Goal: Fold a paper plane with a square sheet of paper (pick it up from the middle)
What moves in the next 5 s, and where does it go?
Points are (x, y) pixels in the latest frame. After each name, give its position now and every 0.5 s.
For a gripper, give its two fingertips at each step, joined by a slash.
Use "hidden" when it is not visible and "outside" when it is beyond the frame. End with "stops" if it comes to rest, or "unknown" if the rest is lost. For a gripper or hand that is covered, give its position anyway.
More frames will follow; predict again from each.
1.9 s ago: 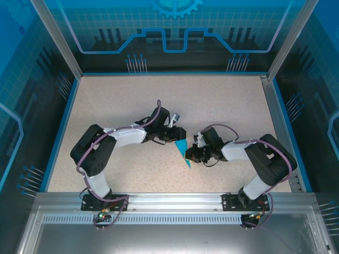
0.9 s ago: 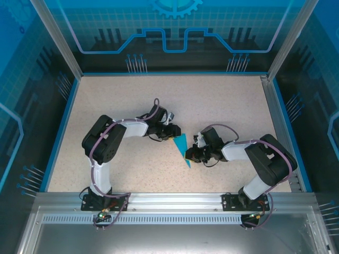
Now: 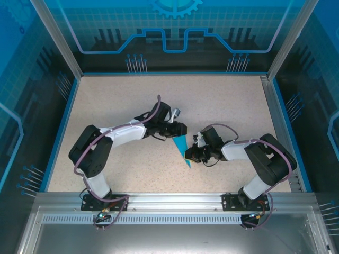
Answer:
robot's left gripper: (181, 133)/(187, 132) (183, 142)/(188, 141) stops

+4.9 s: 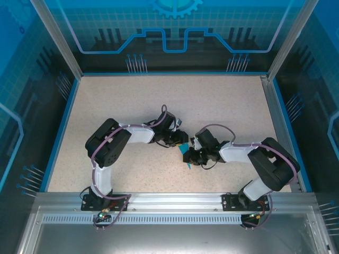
robot's left gripper: (183, 143)/(188, 142) (183, 143)/(188, 142) (183, 143)/(188, 141) (182, 142)/(188, 141) (177, 138)/(187, 137) (172, 140)/(185, 140) (173, 143)/(182, 142) (171, 144)/(174, 144) stops
robot's right gripper: (183, 161)/(185, 161) (188, 167)/(191, 167) (198, 160)/(202, 161) (198, 158)/(201, 159) (199, 156)/(203, 157) (199, 156)/(206, 159) (198, 156)/(205, 159) (189, 151)/(196, 154) (183, 150)/(190, 152) (182, 150)/(187, 152) (180, 152)/(184, 153)

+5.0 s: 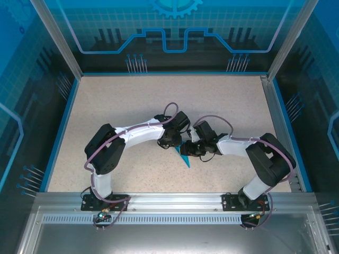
blue folded paper plane: (180, 144) (181, 144) (182, 143) (187, 137) (187, 138) (184, 140) (183, 141) (182, 131) (182, 126) stops
robot's left gripper: (170, 144)/(174, 144) (170, 145)/(174, 144) (168, 140)/(174, 140) (155, 137)/(163, 135) (145, 140)/(152, 137) (146, 140)/(154, 136) (147, 140)/(154, 137) (147, 140)/(154, 136) (144, 141)/(152, 137) stops
robot's right gripper: (180, 152)/(184, 153) (181, 153)/(183, 153) (182, 153)/(183, 153) (189, 143)/(190, 143) (186, 144)/(188, 144) (184, 147)/(186, 146) (184, 148)/(188, 148) (186, 138)/(187, 138) (181, 132)/(184, 132) (180, 132)/(184, 132) (180, 116)/(189, 115)

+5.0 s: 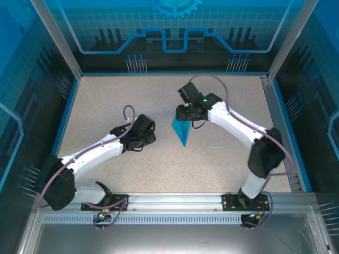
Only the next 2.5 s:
robot's left gripper: (143, 139)/(150, 136) (126, 132)/(140, 127) (94, 132)/(112, 123) (104, 122)/(123, 119) (107, 119)/(124, 117) (108, 118)/(125, 117)
robot's right gripper: (180, 116)/(188, 116) (226, 115)/(245, 117) (227, 127)/(246, 128) (218, 122)/(235, 119) stops

